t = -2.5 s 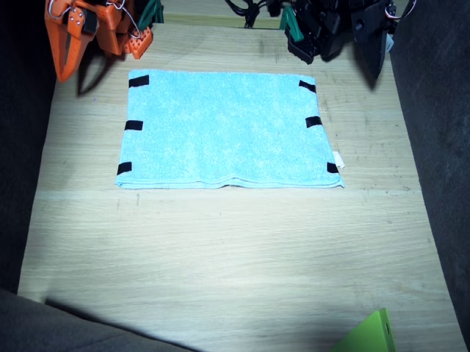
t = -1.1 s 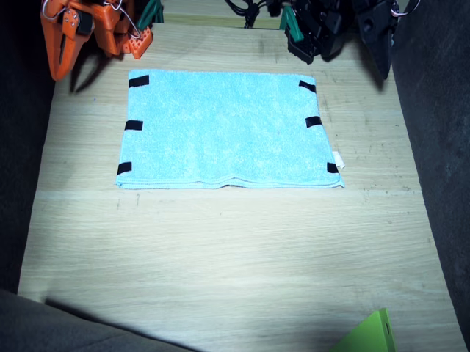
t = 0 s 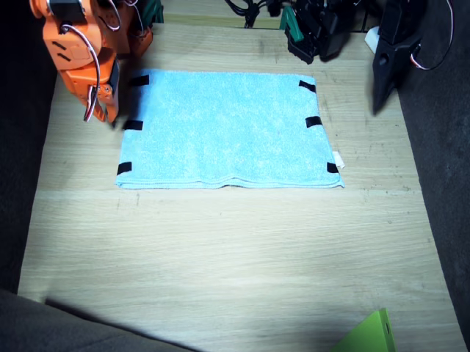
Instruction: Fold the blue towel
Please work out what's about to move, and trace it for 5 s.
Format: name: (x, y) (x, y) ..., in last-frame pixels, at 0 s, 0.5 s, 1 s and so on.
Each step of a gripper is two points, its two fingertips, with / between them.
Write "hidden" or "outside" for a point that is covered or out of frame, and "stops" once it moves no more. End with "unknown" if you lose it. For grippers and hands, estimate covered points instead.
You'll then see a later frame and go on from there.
blue towel: (226, 129) (226, 129) (226, 129) (226, 129) (225, 130) (227, 130) (235, 129) (247, 128) (254, 129) stops
left gripper: (102, 121)/(111, 122) (108, 123)/(120, 123) (115, 124)/(128, 124) (121, 126)/(135, 126) (125, 127)/(133, 127) (138, 116)/(144, 116) (159, 103)/(164, 102) (187, 107)/(191, 104) (204, 109)/(208, 106) (211, 117)/(214, 114) (217, 124)/(221, 121)
right gripper: (374, 113)/(377, 111) (369, 112)/(375, 109) (363, 111)/(373, 107) (359, 111)/(372, 105) (360, 110)/(374, 103) (354, 112)/(368, 106) (345, 115)/(359, 111) (342, 118)/(357, 113) stops

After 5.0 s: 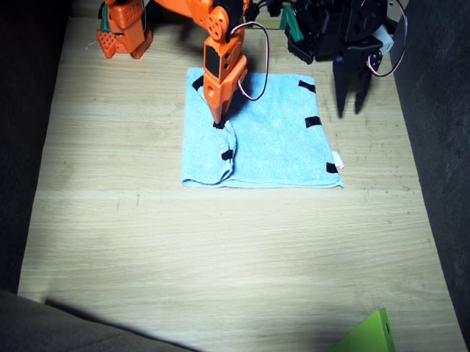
blue towel: (257, 129) (257, 129) (257, 129) (257, 129) (257, 129) (257, 130) (256, 131) (250, 131) (238, 131) (231, 131) (226, 130)
left gripper: (217, 124)/(221, 121) (211, 122)/(217, 117) (205, 119)/(212, 113) (171, 136)/(183, 134) (159, 145)/(173, 142) (140, 136)/(154, 134) (110, 110)/(124, 109) (121, 114)/(134, 114) (125, 121)/(137, 121) stops
right gripper: (340, 117)/(357, 112) (341, 117)/(359, 112) (342, 117)/(361, 111) (326, 124)/(348, 120) (320, 128)/(340, 124) (311, 125)/(323, 123) (306, 125)/(312, 122) (293, 125)/(299, 122) (268, 120)/(275, 120) (248, 113)/(254, 114) (230, 107)/(236, 111)

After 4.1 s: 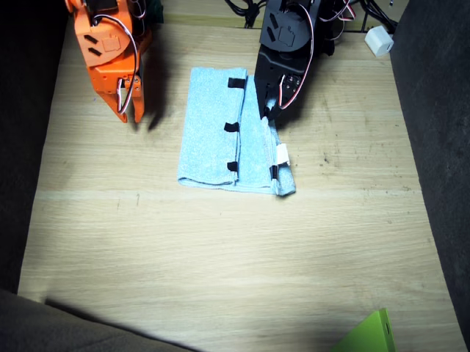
blue towel: (235, 131) (230, 131) (225, 130) (222, 130) (219, 130) stops
left gripper: (125, 122)/(137, 122) (126, 121)/(138, 121) (128, 121)/(140, 121) (131, 121)/(142, 121) (134, 121)/(143, 120) (130, 120)/(140, 120) (114, 118)/(125, 118) (114, 122)/(126, 122) (121, 130)/(131, 129) (117, 129)/(128, 129) (112, 127)/(122, 127)
right gripper: (263, 119)/(269, 119) (244, 111)/(250, 113) (227, 108)/(233, 111) (214, 109)/(220, 115) (202, 109)/(210, 120) (205, 107)/(217, 126) (235, 120)/(242, 124) (234, 99)/(245, 108) (235, 84)/(248, 97) (230, 80)/(245, 95) (223, 80)/(239, 95)

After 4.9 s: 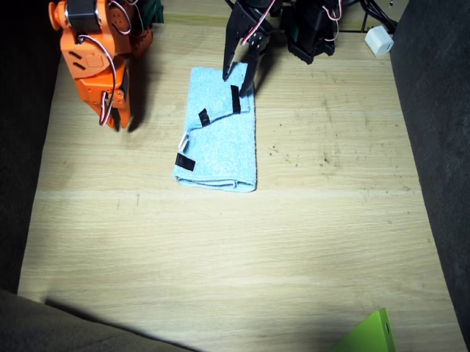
left gripper: (113, 128)/(123, 128) (106, 124)/(116, 125) (99, 120)/(109, 121) (90, 115)/(100, 116) (89, 111)/(100, 112) (93, 111)/(103, 112) (92, 110)/(102, 112) (90, 109)/(100, 111) (93, 111)/(103, 113) (96, 113)/(107, 115) (100, 115)/(110, 117)
right gripper: (225, 80)/(242, 96) (216, 80)/(227, 89) (207, 79)/(213, 83) (232, 114)/(236, 114) (233, 96)/(237, 97) (239, 98)/(243, 98) (238, 91)/(243, 94) (234, 80)/(240, 87) (223, 78)/(229, 84) (213, 76)/(218, 81) (203, 74)/(207, 78)

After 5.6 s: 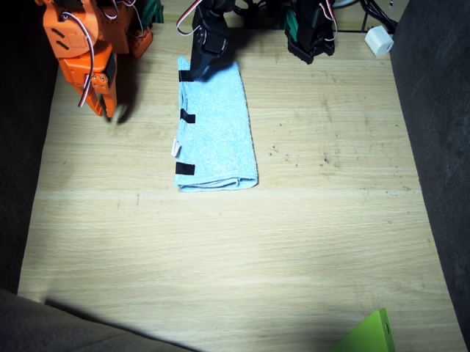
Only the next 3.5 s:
left gripper: (100, 115)/(110, 117) (99, 115)/(109, 117) (98, 115)/(107, 117) (87, 106)/(95, 107) (74, 95)/(80, 95) (61, 84)/(65, 84) (57, 81)/(61, 81) (57, 81)/(61, 81)
right gripper: (191, 76)/(195, 79) (187, 70)/(190, 73) (182, 64)/(185, 67) (233, 68)/(236, 70) (297, 75)/(300, 75) (361, 82)/(364, 80) (374, 83)/(377, 81) (374, 84)/(377, 81)

